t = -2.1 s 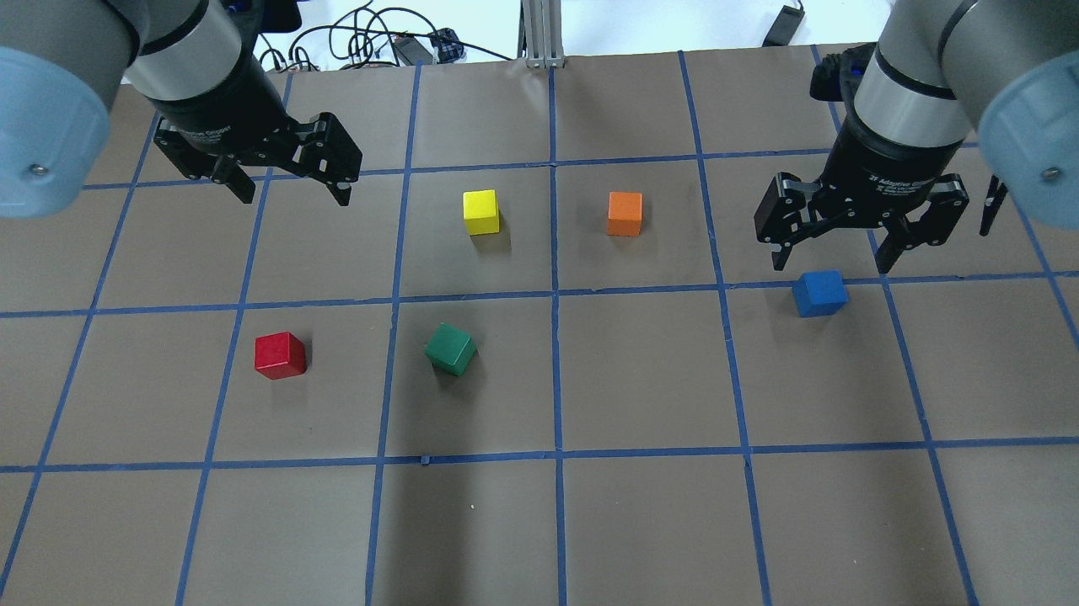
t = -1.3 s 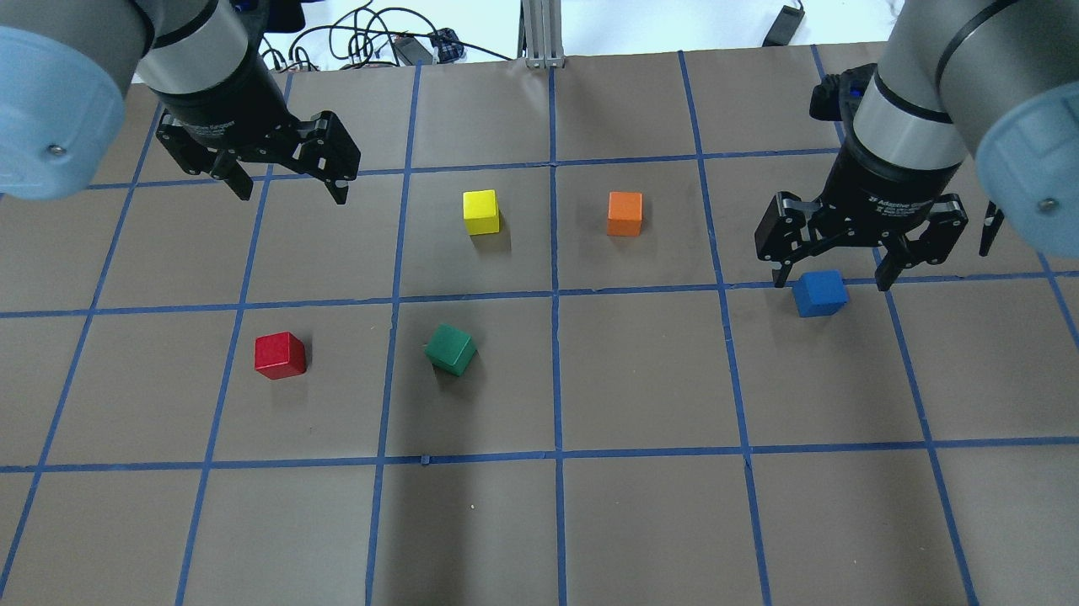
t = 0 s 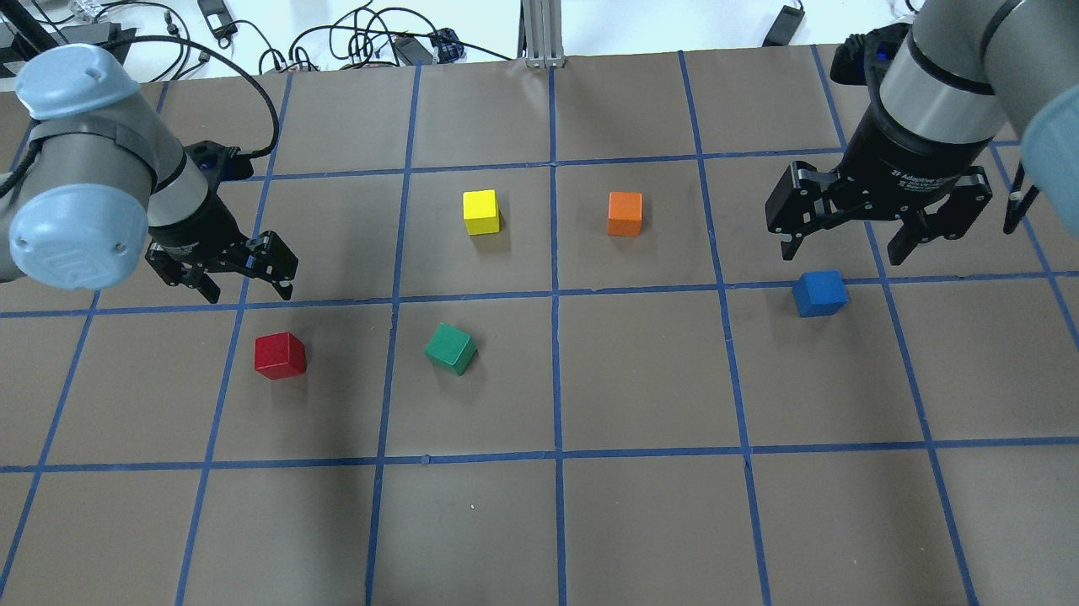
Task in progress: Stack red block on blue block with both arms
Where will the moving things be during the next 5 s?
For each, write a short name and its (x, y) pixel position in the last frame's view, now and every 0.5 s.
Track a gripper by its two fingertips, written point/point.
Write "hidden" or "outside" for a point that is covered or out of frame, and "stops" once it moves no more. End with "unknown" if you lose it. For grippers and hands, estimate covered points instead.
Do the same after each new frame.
red block: (280, 355) (280, 355) (280, 355) (302, 283) (365, 229) (497, 240) (542, 263) (550, 274) stops
robot's left gripper: (220, 299)/(287, 295) (234, 333)/(296, 330) (253, 355)/(303, 353) (257, 319)/(292, 319) (348, 215)/(385, 219) (494, 239)/(531, 238) (528, 263)/(563, 261) (531, 279)/(567, 277) (494, 244)/(556, 242) (337, 194)/(408, 203) (259, 180)/(339, 187)
robot's right gripper: (789, 253)/(887, 258) (789, 257)/(888, 261) (791, 258)/(891, 263) (790, 263)/(889, 268) (789, 264)/(888, 270) (791, 263)/(890, 268) (792, 266)/(890, 270) (789, 279)/(886, 283) (788, 281)/(885, 285) (787, 279)/(884, 284) (763, 261)/(856, 270)

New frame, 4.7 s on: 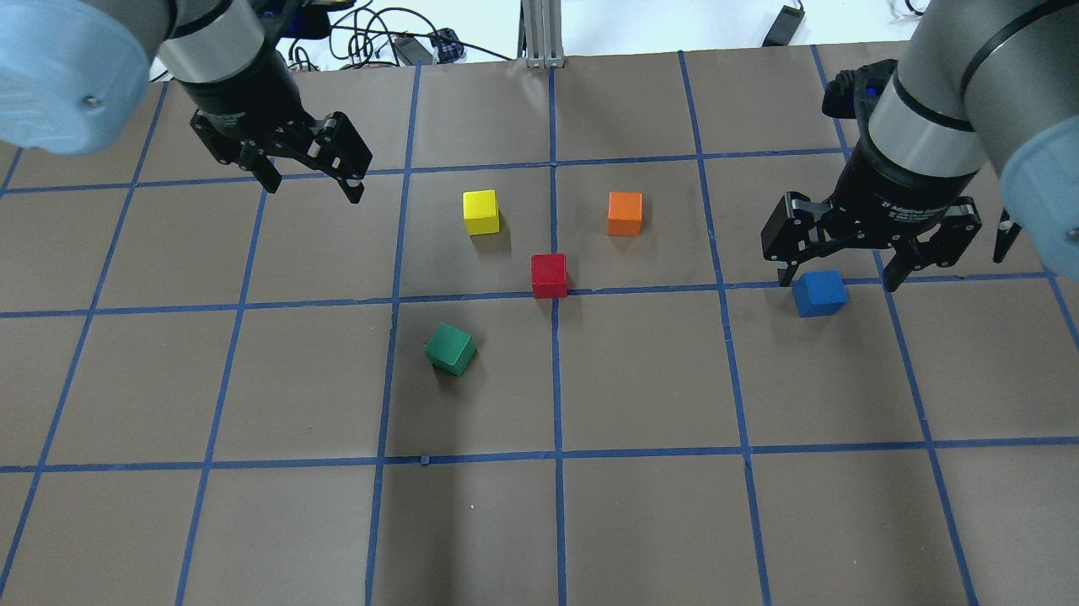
red block: (550, 276) (550, 276) (550, 276) (550, 276) (550, 276) (550, 276) (550, 276) (550, 276) (548, 276) (546, 276) (563, 256)
robot's left gripper: (285, 188)/(360, 197) (254, 174)/(335, 180) (249, 172)/(332, 171) (245, 185)/(330, 182) (245, 187)/(330, 184) stops
robot's right gripper: (785, 278)/(882, 283) (730, 245)/(817, 256) (672, 221)/(751, 226) (615, 221)/(687, 219) (572, 225)/(639, 225) (529, 243)/(592, 242) (515, 263)/(576, 265) (514, 273)/(573, 276) (518, 282)/(576, 284) (525, 289)/(567, 291) (535, 273)/(570, 275)

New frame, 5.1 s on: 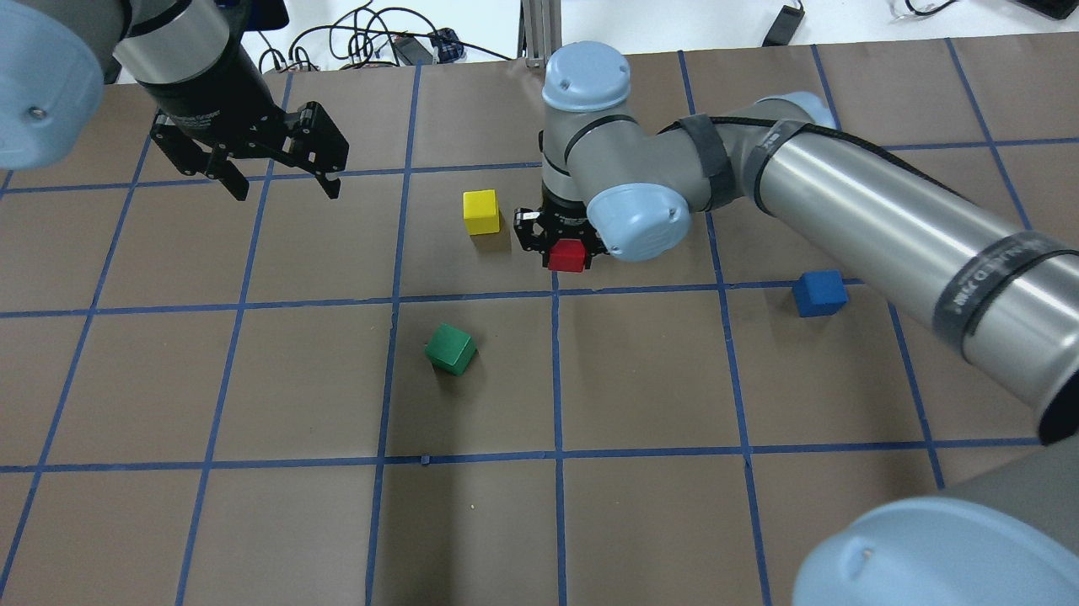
red block: (568, 249) (698, 223) (787, 248) (836, 268) (872, 283) (862, 289) (851, 286) (848, 284) (846, 284) (842, 280) (839, 279)
robot's right gripper: (549, 264)/(585, 266) (668, 233)/(709, 236) (769, 259)/(812, 258) (818, 285)/(859, 282) (851, 296)/(890, 294) (843, 307)/(882, 304) (830, 301)/(868, 299) (827, 300)/(864, 299) (826, 301)/(862, 299) (822, 295)/(859, 293) (819, 295)/(855, 293)

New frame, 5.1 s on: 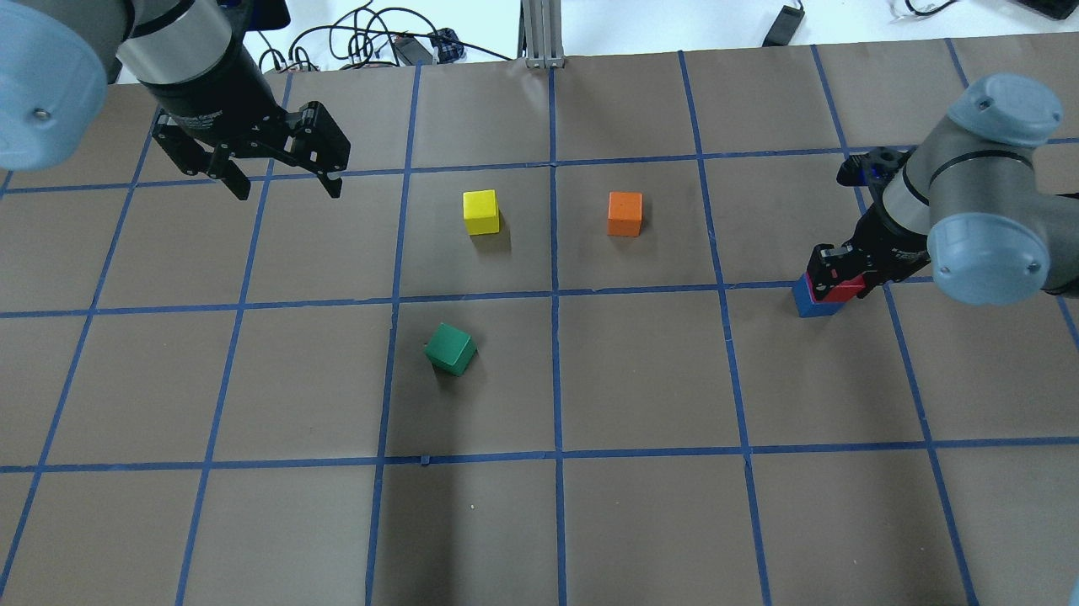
robot's right gripper: (818, 295)/(855, 293) (818, 296)/(855, 295) (813, 297)/(865, 294) (819, 287)/(884, 283) (852, 264)/(926, 261) (836, 265)/(921, 264) (778, 258)/(865, 256) (779, 237)/(868, 237) (780, 241)/(871, 243) (769, 245)/(861, 247) (768, 246)/(859, 247)

